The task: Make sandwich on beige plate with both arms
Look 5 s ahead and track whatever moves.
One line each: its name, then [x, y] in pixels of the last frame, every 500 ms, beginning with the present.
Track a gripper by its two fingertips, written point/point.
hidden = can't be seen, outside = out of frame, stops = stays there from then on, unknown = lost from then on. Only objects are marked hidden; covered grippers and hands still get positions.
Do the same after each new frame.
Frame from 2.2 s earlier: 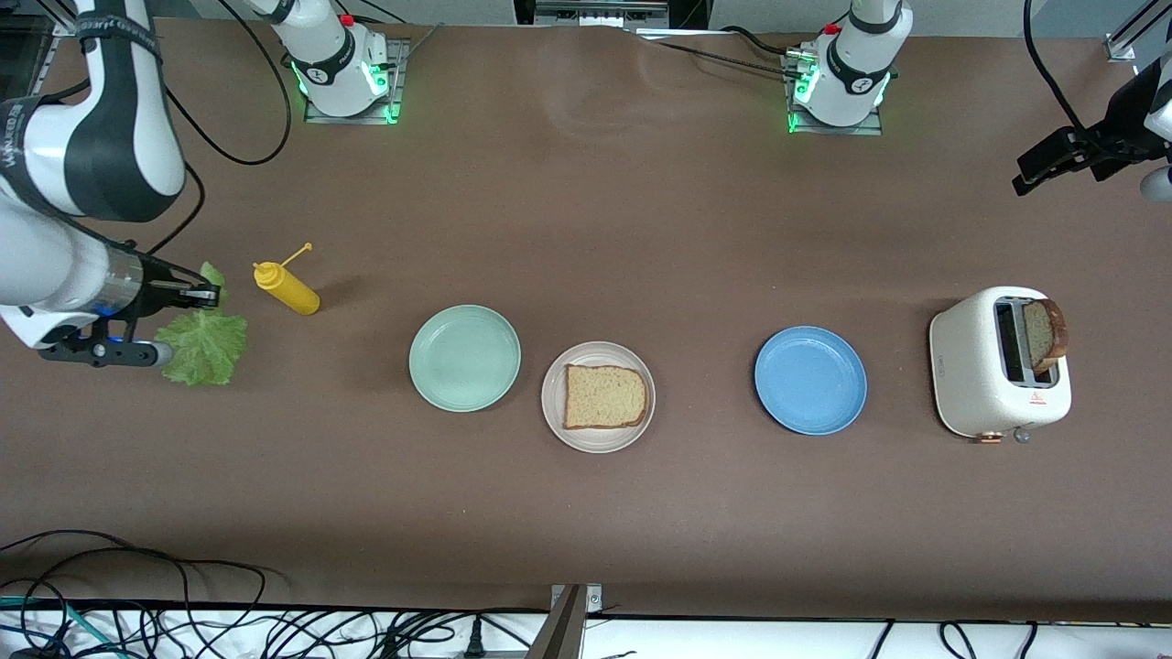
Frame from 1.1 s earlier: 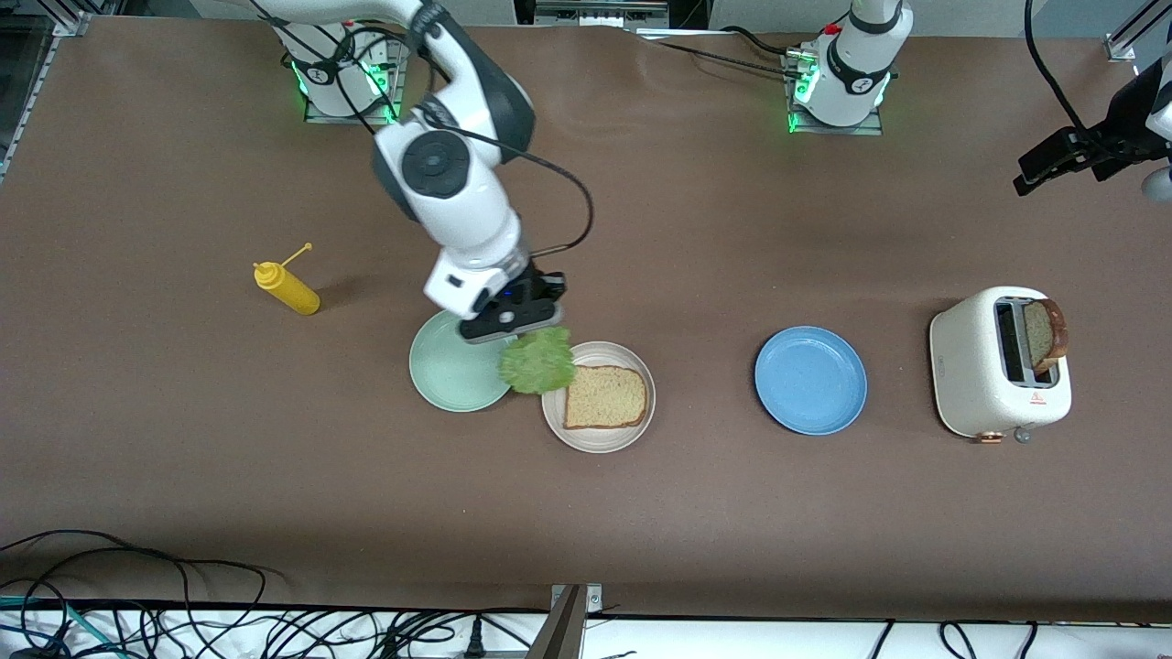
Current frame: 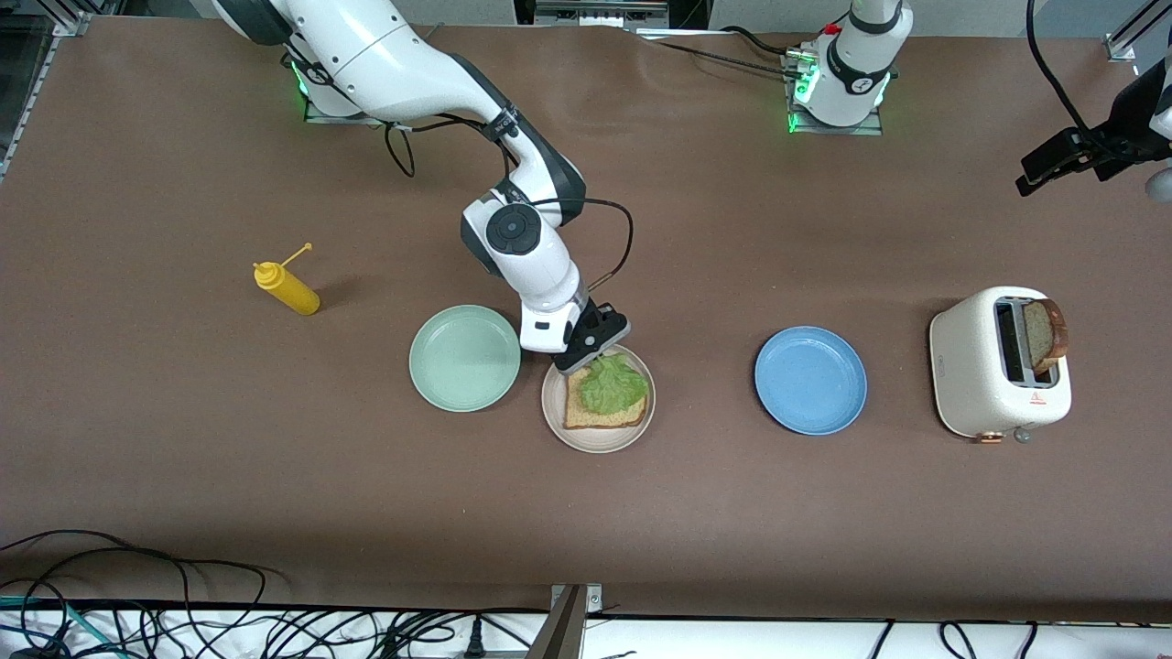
robot's right gripper: [593, 356]/[595, 355] [583, 363]/[606, 347] [528, 370]/[573, 346] [347, 329]/[410, 314] [207, 282]/[275, 272] [112, 257]/[172, 234] [143, 254]/[174, 212] [195, 267]/[215, 221] [230, 290]/[246, 243] [244, 305]/[258, 259] [271, 312]/[283, 266]

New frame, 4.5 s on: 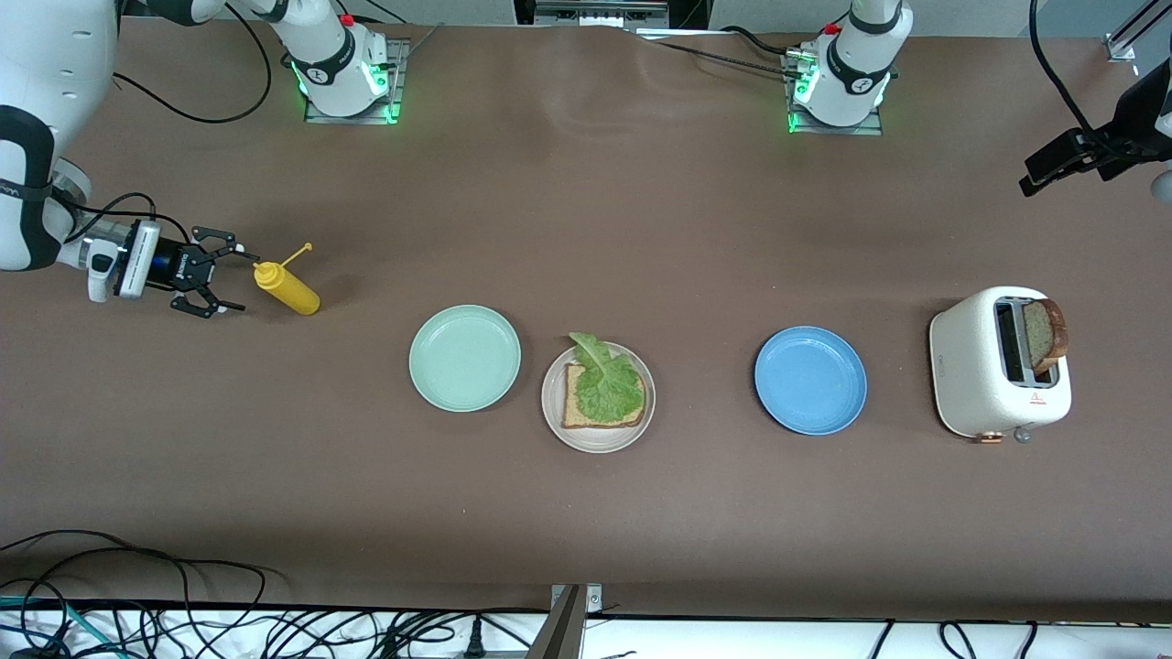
yellow mustard bottle: [287, 287] [289, 289] [290, 291] [292, 299] [295, 321] [310, 338] [347, 347] [399, 357] [461, 375] [495, 385] [476, 369]
robot's right gripper: [245, 305]/[259, 260] [274, 312]/[285, 266] [296, 309]/[304, 276] [308, 312]/[311, 296] [307, 331]/[308, 326] [328, 342]/[329, 337] [347, 349]/[348, 344] [399, 362]/[401, 357] [455, 379]/[457, 375] [475, 393]/[476, 389] [476, 372]/[477, 368]

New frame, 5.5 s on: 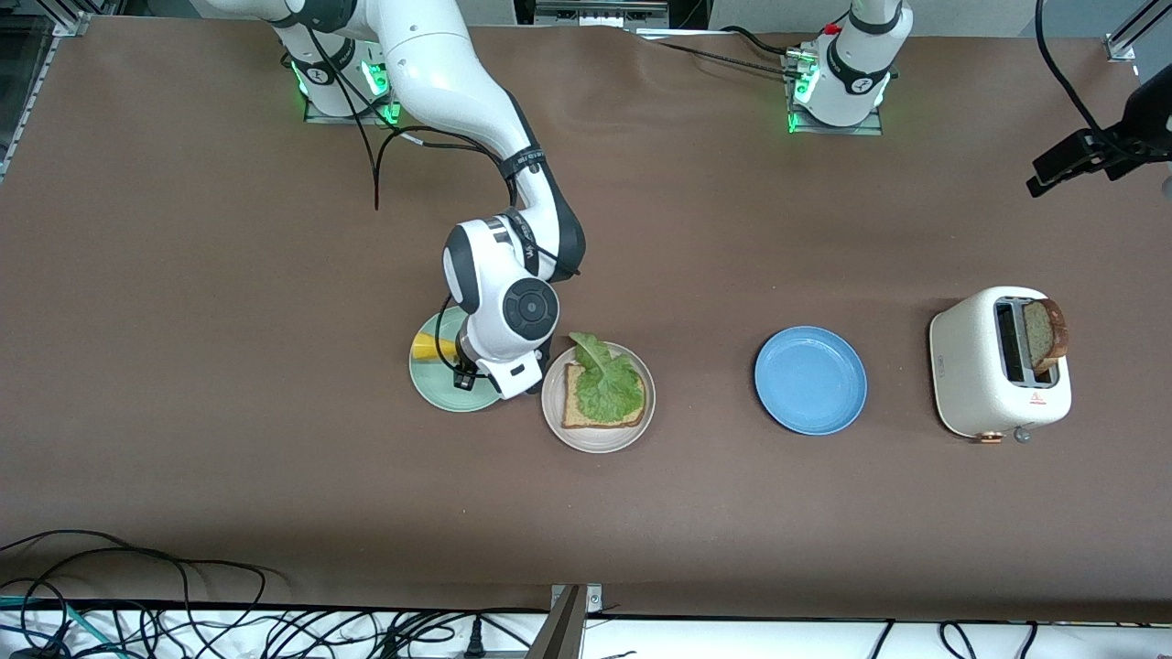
yellow mustard bottle: [443, 351] [446, 351] [458, 359] [477, 373] [478, 378] [456, 379] [385, 377] [306, 359] [278, 334] stops
robot's left gripper: [1034, 189]/[1106, 174] [1047, 199]/[1116, 181] [1040, 209]/[1108, 191] [1036, 228]/[1102, 210] [1062, 258]/[1126, 236] [1060, 285]/[1120, 265] [1042, 318]/[1097, 304] [1024, 327]/[1076, 313] [1032, 324]/[1061, 317] [1048, 323]/[1054, 321] [1088, 296]/[1093, 294]
robot's right gripper: [458, 361]/[459, 356] [461, 354]/[463, 350] [467, 371]/[468, 367] [491, 387]/[493, 382] [494, 388]/[494, 384] [460, 393]/[462, 388] [372, 374]/[376, 370] [297, 354]/[301, 350] [284, 333]/[289, 329] [290, 333]/[294, 329] [279, 342]/[283, 338]

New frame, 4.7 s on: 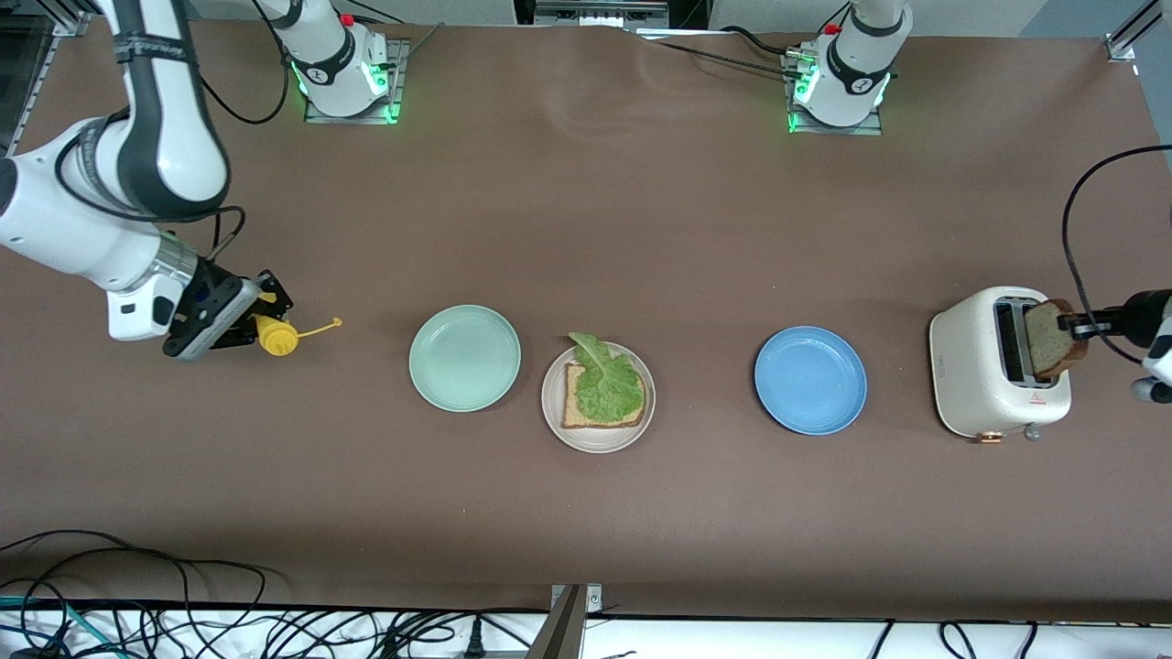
yellow mustard bottle: [273, 333] [280, 320] [288, 307] [300, 290] [311, 277] [308, 278] stops
dark-crusted toast slice: [1053, 339] [1035, 321] [1018, 303] [976, 292] [824, 315] [672, 324] [608, 369] [586, 388] [581, 393] [592, 404] [597, 405]
robot's left gripper: [1064, 320]/[1069, 319] [1106, 266]/[1112, 265] [1066, 257]/[1072, 257] [994, 257]/[1000, 258] [843, 285]/[847, 286] [693, 299]/[696, 299] [615, 344]/[618, 343] [599, 365]/[602, 364] [590, 368]/[593, 367] [606, 381]/[609, 380] [604, 384]/[622, 375]
robot's right gripper: [284, 336]/[288, 332] [278, 345]/[281, 341] [293, 330]/[295, 326] [316, 296]/[317, 291] [326, 282]/[327, 278] [322, 285]/[324, 279] [311, 299]/[321, 263] [293, 302]/[306, 257] [249, 287]/[260, 242] [169, 307]/[181, 257] [130, 316]/[156, 270]

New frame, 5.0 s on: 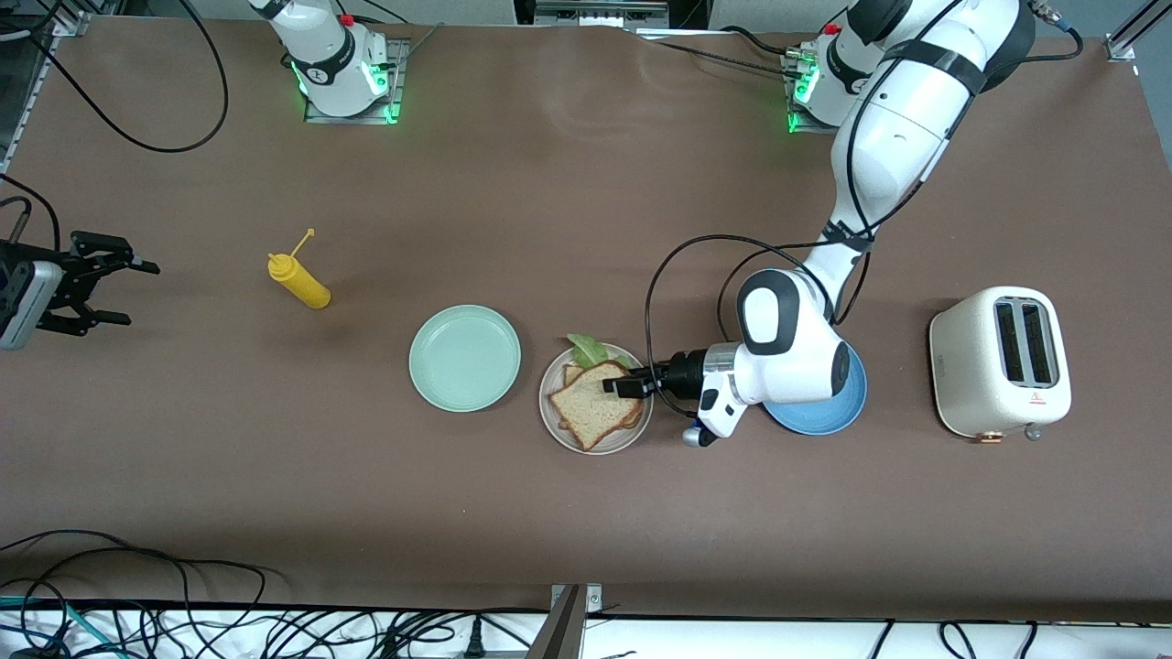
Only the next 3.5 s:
robot's left gripper: [604, 384]/[623, 375] [641, 400]/[670, 386] [770, 385]/[813, 383] [888, 282]/[949, 284] [982, 196]/[1056, 190] [1011, 188]/[1085, 177] stops
robot's right gripper: [129, 317]/[156, 270] [90, 288]/[149, 263] [88, 236]/[156, 244] [88, 224]/[160, 236] [97, 225]/[166, 236] [79, 223]/[147, 235] stops

